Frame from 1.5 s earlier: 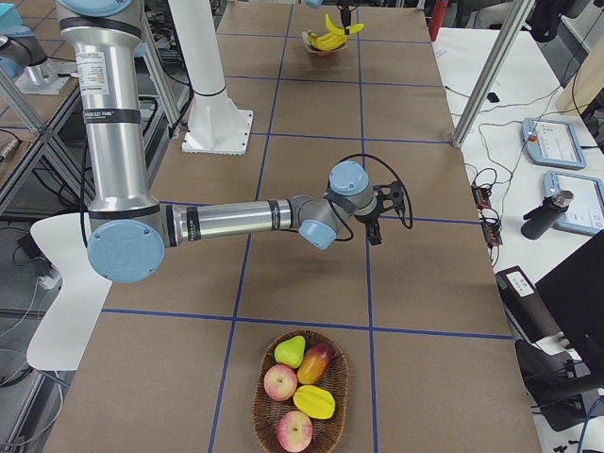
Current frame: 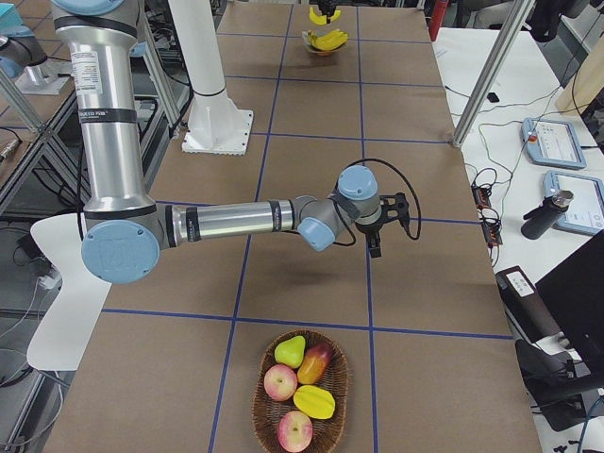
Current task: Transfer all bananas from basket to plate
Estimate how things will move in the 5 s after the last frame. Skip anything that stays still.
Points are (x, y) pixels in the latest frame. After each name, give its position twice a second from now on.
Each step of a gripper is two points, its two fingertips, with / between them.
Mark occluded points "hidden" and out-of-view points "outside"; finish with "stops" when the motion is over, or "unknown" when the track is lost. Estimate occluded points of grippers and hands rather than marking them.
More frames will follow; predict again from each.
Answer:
yellow banana: (324, 18) (322, 21) (320, 25) (318, 29) (320, 33) (321, 37) stops
robot's left gripper: (324, 20)/(328, 23) (321, 23)/(324, 26) (319, 27)/(322, 31) (318, 29)/(322, 32) (318, 30)/(321, 33) (317, 29)/(323, 35) (318, 27)/(326, 35) (324, 25)/(330, 32) (336, 18)/(336, 26) (351, 2)/(349, 11) outside/(351, 7)
robot's right gripper: (373, 225)/(377, 252) (372, 225)/(376, 252) (378, 225)/(380, 253) (379, 224)/(381, 253) (379, 225)/(381, 253) (379, 225)/(381, 253) (380, 225)/(382, 253) (383, 234)/(385, 264) (381, 248)/(383, 278) (371, 256)/(372, 287) (367, 254)/(368, 285)

